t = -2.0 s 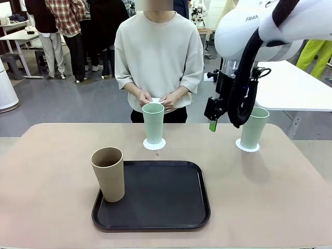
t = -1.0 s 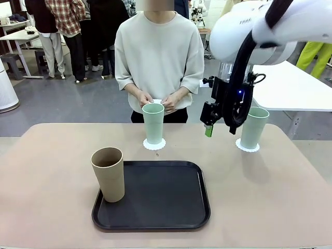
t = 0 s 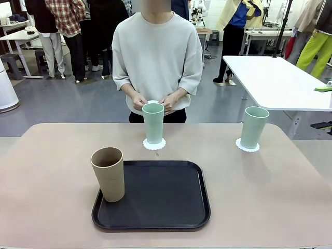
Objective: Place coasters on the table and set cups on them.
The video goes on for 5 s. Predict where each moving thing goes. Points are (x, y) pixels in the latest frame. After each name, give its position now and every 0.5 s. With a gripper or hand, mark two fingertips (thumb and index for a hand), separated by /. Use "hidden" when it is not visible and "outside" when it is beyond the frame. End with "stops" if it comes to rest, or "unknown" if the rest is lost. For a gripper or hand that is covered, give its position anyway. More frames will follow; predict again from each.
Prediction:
white scalloped coaster: (153, 104) (92, 126) (66, 139) (62, 144) (60, 148) stops
hand on the left: (147, 103)/(147, 107) (89, 122)/(86, 122) (87, 123)/(83, 123) (121, 112)/(119, 115) (155, 100)/(154, 107) (156, 100)/(155, 107) (156, 99)/(157, 106) (157, 99)/(158, 105) (161, 99)/(162, 106) stops
hand on the right: (159, 103)/(158, 107) (156, 101)/(157, 105) (154, 101)/(156, 105) (152, 100)/(155, 105) (147, 99)/(147, 105) (148, 98)/(149, 104) (150, 96)/(150, 103) (151, 95)/(151, 102) (155, 95)/(155, 103) stops
robot's left gripper: outside outside outside outside (19, 124)/(32, 129) (34, 144)/(48, 133) (56, 152)/(65, 138) (55, 154)/(65, 139) (58, 177)/(75, 157) (75, 172)/(86, 151) (85, 181)/(96, 160)
robot's right gripper: (313, 126)/(316, 92) (297, 127)/(296, 96) stops

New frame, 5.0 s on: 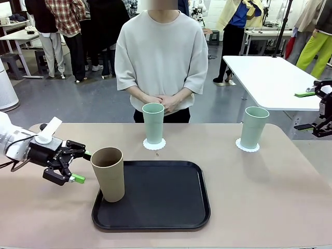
brown cup: (109, 174) (109, 174) (109, 174) (112, 176) (115, 175) (117, 173) (95, 144) (67, 114) (45, 106) (44, 108) (42, 115)
robot's left gripper: (85, 181)/(96, 160) (95, 187)/(106, 166) (100, 195)/(112, 173) (108, 197)/(120, 175) (120, 191)/(125, 181) (121, 190)/(126, 180) (112, 174)/(121, 157) (67, 131)/(74, 122) (45, 123)/(55, 114) (46, 123)/(56, 114) (44, 132)/(53, 123)

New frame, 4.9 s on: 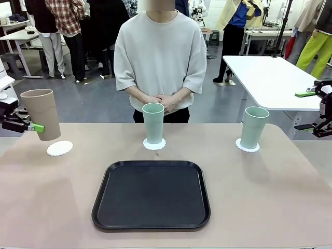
brown cup: (42, 114) (44, 122) (52, 127) (54, 129) (53, 129) (53, 131) stops
robot's left gripper: (45, 129)/(54, 121) (47, 137)/(55, 127) (55, 142)/(61, 132) (57, 142)/(63, 132) (56, 143)/(62, 133) (55, 145)/(61, 135) (54, 148)/(61, 136) (53, 147)/(60, 135) (47, 145)/(55, 133) (36, 143)/(44, 131) (9, 116)/(13, 102)

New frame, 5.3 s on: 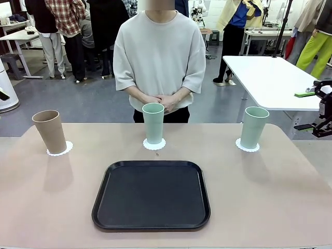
robot's left gripper: outside/(8, 99) (8, 129)/(17, 108) (8, 129)/(17, 108) (13, 128)/(18, 107) (10, 129)/(18, 109) (11, 136)/(17, 118) (17, 134)/(20, 138) (13, 102)/(24, 123) outside outside outside

